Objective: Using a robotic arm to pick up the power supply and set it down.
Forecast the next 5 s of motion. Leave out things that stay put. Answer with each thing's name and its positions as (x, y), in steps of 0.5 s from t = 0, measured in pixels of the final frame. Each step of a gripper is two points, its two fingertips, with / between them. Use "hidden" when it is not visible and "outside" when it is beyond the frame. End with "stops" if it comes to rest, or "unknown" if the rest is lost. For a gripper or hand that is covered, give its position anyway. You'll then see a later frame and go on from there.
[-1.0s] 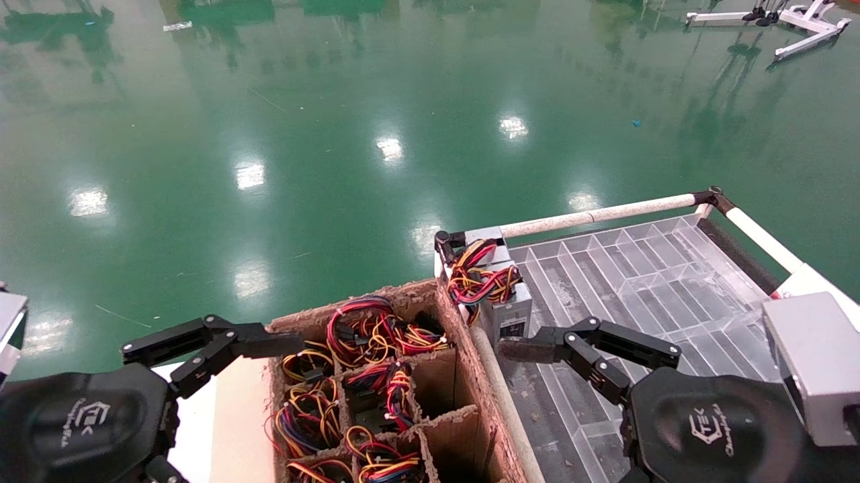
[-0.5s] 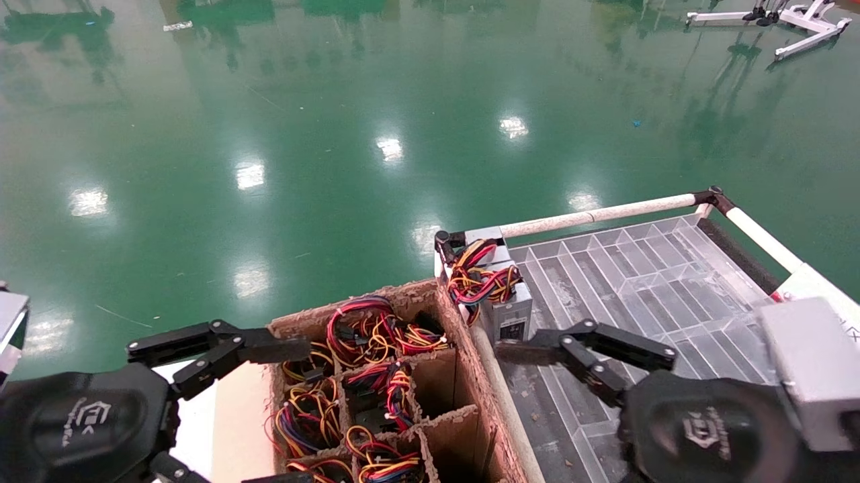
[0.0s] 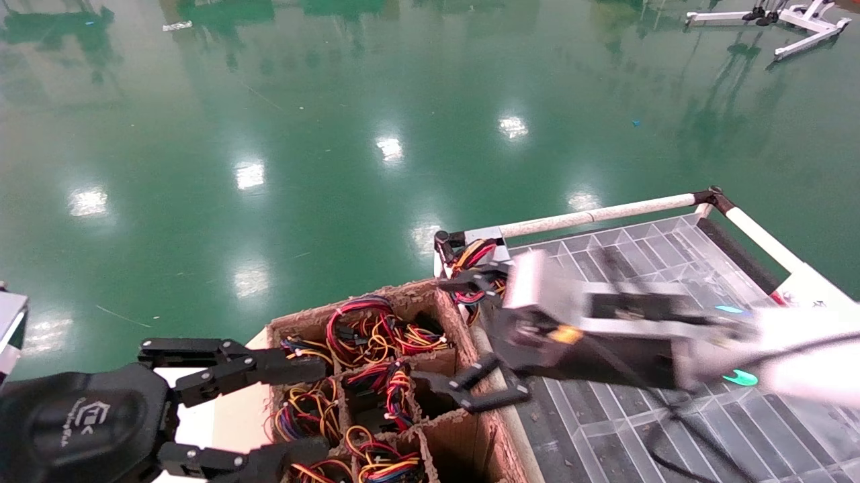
grey power supply with coloured cables: (425, 352) (425, 352) (425, 352) (425, 352) (425, 352) (423, 335) (433, 259) (540, 230) (587, 255) (543, 321) (526, 337)
robot's left gripper: (319, 451)/(318, 359) (328, 417)/(327, 385) (329, 404)/(329, 396) (329, 404)/(329, 397) (329, 405)/(328, 396) (327, 420)/(326, 382) (318, 453)/(317, 359) (303, 482)/(305, 342) stops
robot's right gripper: (430, 378)/(446, 308) (415, 356)/(422, 298) (416, 351)/(420, 302) (422, 347)/(423, 319) (428, 341)/(428, 332) (434, 302)/(434, 299) (467, 198)/(468, 195) (586, 105)/(588, 101) (609, 193)/(610, 189) (555, 272)/(556, 269) (531, 293)/(532, 289)

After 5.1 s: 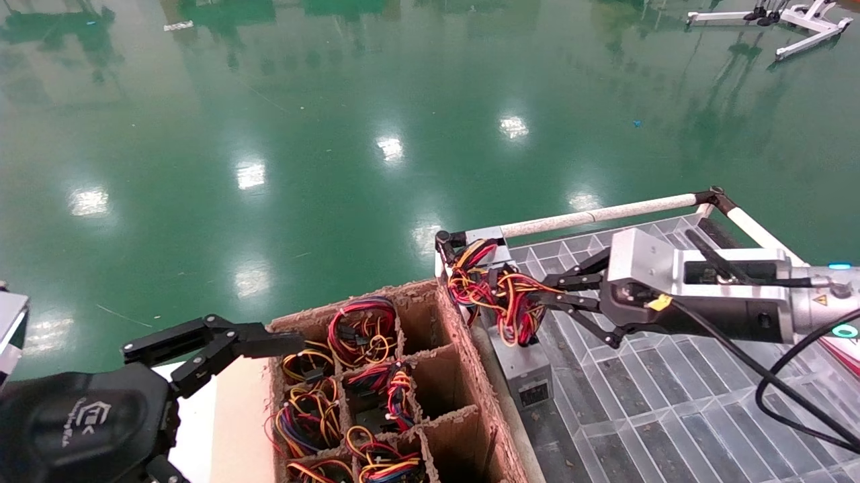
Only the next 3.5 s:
grey power supply with coloured cables: (523, 341) (528, 342) (526, 352) (522, 361) stops
robot's right gripper: (534, 295)/(535, 292) (555, 299)/(555, 296) (560, 295)/(563, 281) (588, 283)/(597, 244) (574, 309)/(587, 247) (549, 349)/(561, 274) (526, 405)/(535, 314) outside/(512, 369)

